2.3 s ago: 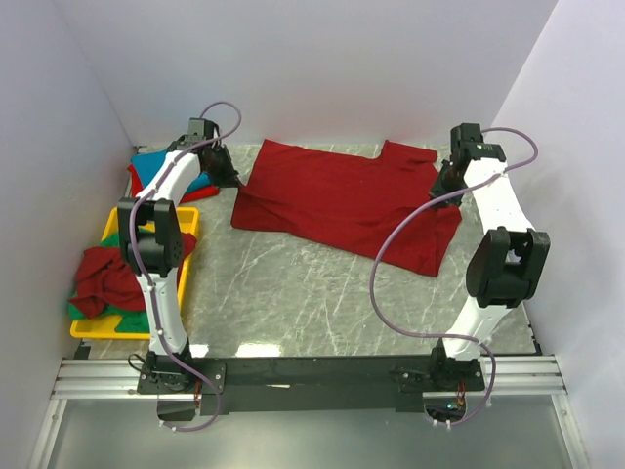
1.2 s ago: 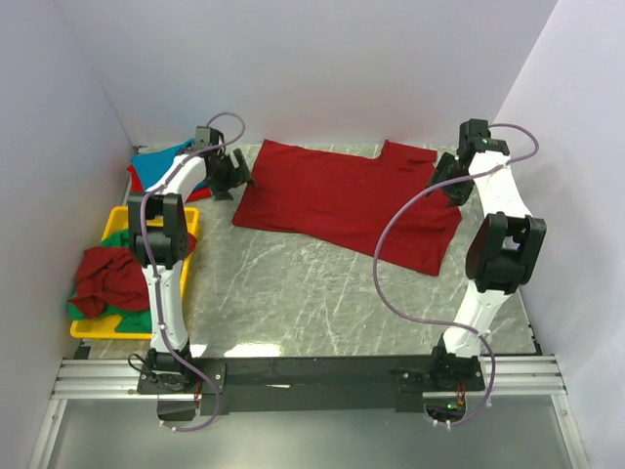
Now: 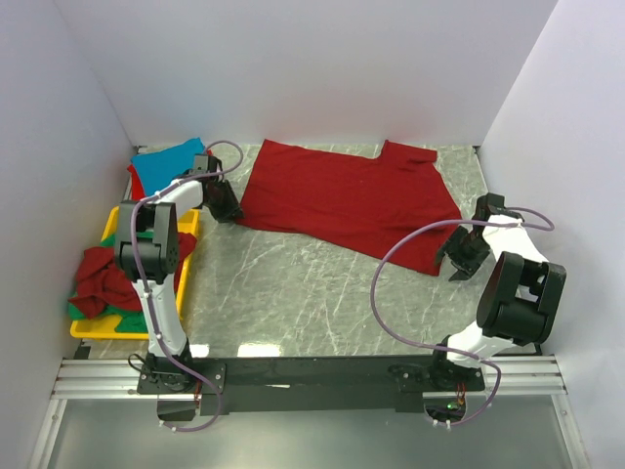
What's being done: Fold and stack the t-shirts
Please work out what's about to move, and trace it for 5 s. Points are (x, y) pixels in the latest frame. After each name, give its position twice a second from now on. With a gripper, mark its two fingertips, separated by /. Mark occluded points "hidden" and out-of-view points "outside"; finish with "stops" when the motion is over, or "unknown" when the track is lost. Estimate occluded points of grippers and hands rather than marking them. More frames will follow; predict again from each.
robot's left gripper: (238, 221)/(245, 216) (241, 216)/(245, 214) (242, 215)/(246, 212) (243, 214)/(247, 212) (245, 210)/(245, 210) (241, 210)/(241, 210) (239, 206)/(239, 206) (229, 208)/(229, 208) stops
robot's right gripper: (435, 266)/(450, 279) (436, 268)/(447, 277) (430, 270)/(440, 277) (431, 274)/(439, 279) (443, 270)/(443, 270) (455, 268)/(455, 268) (459, 265)/(462, 266) (446, 267)/(456, 271) (427, 275)/(436, 280) (436, 264)/(444, 270) (433, 267)/(437, 270)

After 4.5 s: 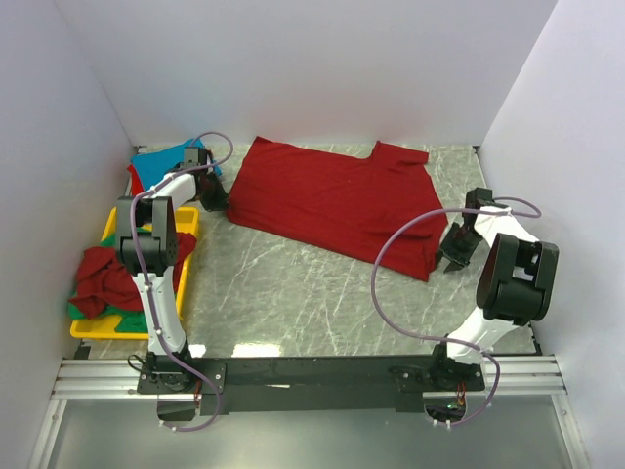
robot's left gripper: (230, 208)/(230, 208) (230, 208)/(230, 208) (230, 209)/(230, 209) (232, 215)/(233, 215) (229, 217)/(247, 208) (265, 207)/(284, 200) (264, 213)/(282, 206) (264, 217)/(281, 210) (263, 219)/(280, 213) (262, 222)/(279, 215) (261, 224)/(279, 217)
robot's right gripper: (436, 264)/(444, 270) (433, 267)/(437, 270) (449, 258)/(449, 258) (453, 264)/(455, 265) (447, 237)/(457, 244) (432, 233)/(441, 240) (430, 228)/(438, 235) (430, 227)/(430, 227) (424, 194)/(424, 194) (427, 201)/(437, 205) (426, 241)/(436, 245)

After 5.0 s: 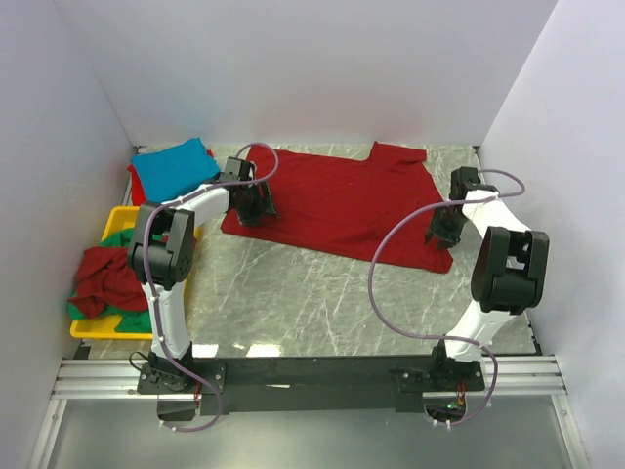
robot's left gripper: (261, 224)/(278, 217) (261, 225)/(278, 218) (260, 226)/(277, 219) (258, 227)/(276, 220) (257, 227)/(275, 221) (254, 229)/(276, 221) (251, 231)/(275, 223) (250, 232)/(274, 223) stops
robot's right gripper: (426, 243)/(437, 248) (434, 252)/(445, 257) (438, 259)/(439, 259) (443, 271)/(443, 271) (445, 281)/(445, 281) (430, 246)/(441, 250) (381, 204)/(390, 207) (377, 213)/(387, 216) (377, 214)/(386, 216) (376, 217)/(384, 218) (377, 218)/(378, 218)

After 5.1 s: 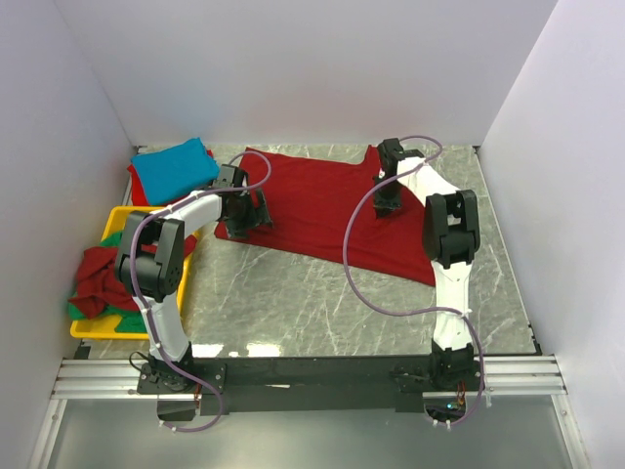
dark red t-shirt: (338, 211) (337, 210) (337, 210) (337, 210) (337, 210) (337, 210) (338, 212) (344, 221) (353, 227) (357, 229) (357, 233)
robot's left gripper: (250, 237)/(273, 227) (250, 237)/(273, 227) (250, 237)/(273, 228) (250, 237)/(273, 228) (247, 232)/(272, 222) (251, 223)/(275, 214) (249, 224)/(272, 215) (248, 244)/(272, 235) (244, 258)/(271, 248) (250, 242)/(276, 233) (248, 244)/(274, 235)
robot's right gripper: (377, 218)/(377, 218) (372, 202)/(372, 202) (369, 199)/(369, 199) (367, 200)/(367, 200) (357, 198)/(375, 200) (375, 219)/(395, 225) (387, 241)/(406, 250) (398, 240)/(416, 251) (416, 245)/(435, 255) (416, 238)/(435, 248) (413, 250)/(431, 261)

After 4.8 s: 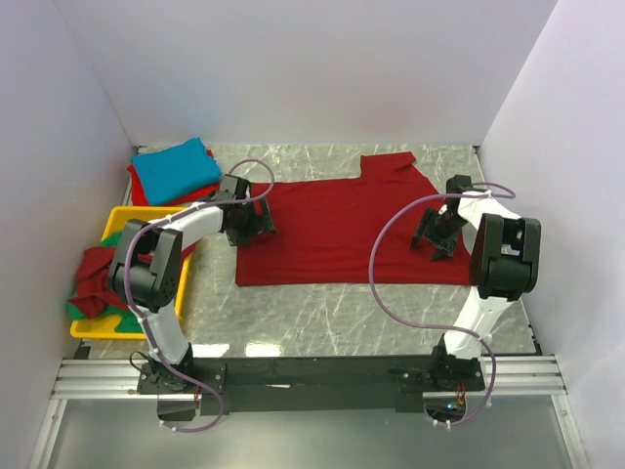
dark red t-shirt: (357, 229) (355, 243) (353, 255) stops
robot's left gripper: (251, 243)/(276, 233) (242, 253)/(268, 243) (240, 267)/(267, 257) (235, 227)/(262, 216) (238, 205)/(249, 200) (234, 207)/(246, 201) (237, 204)/(243, 201) (241, 204)/(241, 204) stops
robot's right gripper: (411, 248)/(430, 259) (413, 263)/(431, 276) (418, 285)/(436, 299) (427, 247)/(445, 262) (425, 213)/(441, 228) (418, 206)/(433, 219) (416, 204)/(431, 217) (416, 179)/(429, 189) (411, 170)/(422, 178) (410, 173)/(422, 180) (410, 178)/(423, 185)

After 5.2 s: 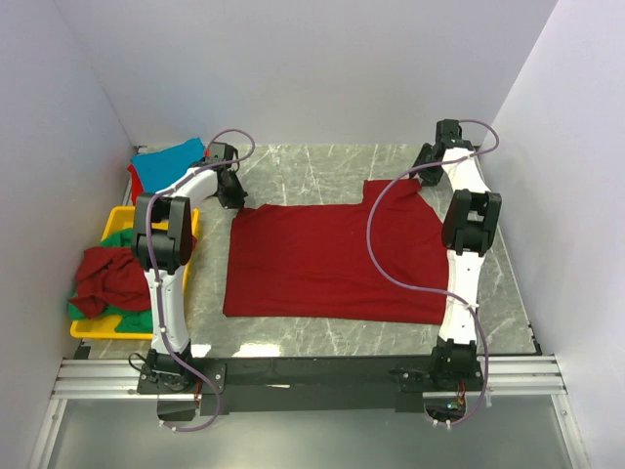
dark red t-shirt: (352, 259) (352, 259) (352, 254) (354, 242) (356, 234) (354, 245) (353, 254) stops
robot's left gripper: (244, 207)/(244, 207) (244, 208)/(244, 208) (243, 208)/(243, 208) (241, 186)/(241, 186) (243, 191)/(243, 191) (236, 202)/(236, 202) (231, 223)/(231, 223) (231, 229)/(231, 229) (229, 234)/(229, 234) (226, 242)/(231, 239) (224, 226)/(241, 216)
robot's right gripper: (410, 179)/(421, 184) (413, 184)/(413, 184) (412, 171)/(412, 171) (414, 142)/(414, 142) (419, 135)/(419, 135) (424, 168)/(424, 168) (428, 196)/(428, 196) (432, 212)/(432, 212) (438, 222)/(438, 222) (444, 240)/(444, 240) (433, 240)/(444, 247)

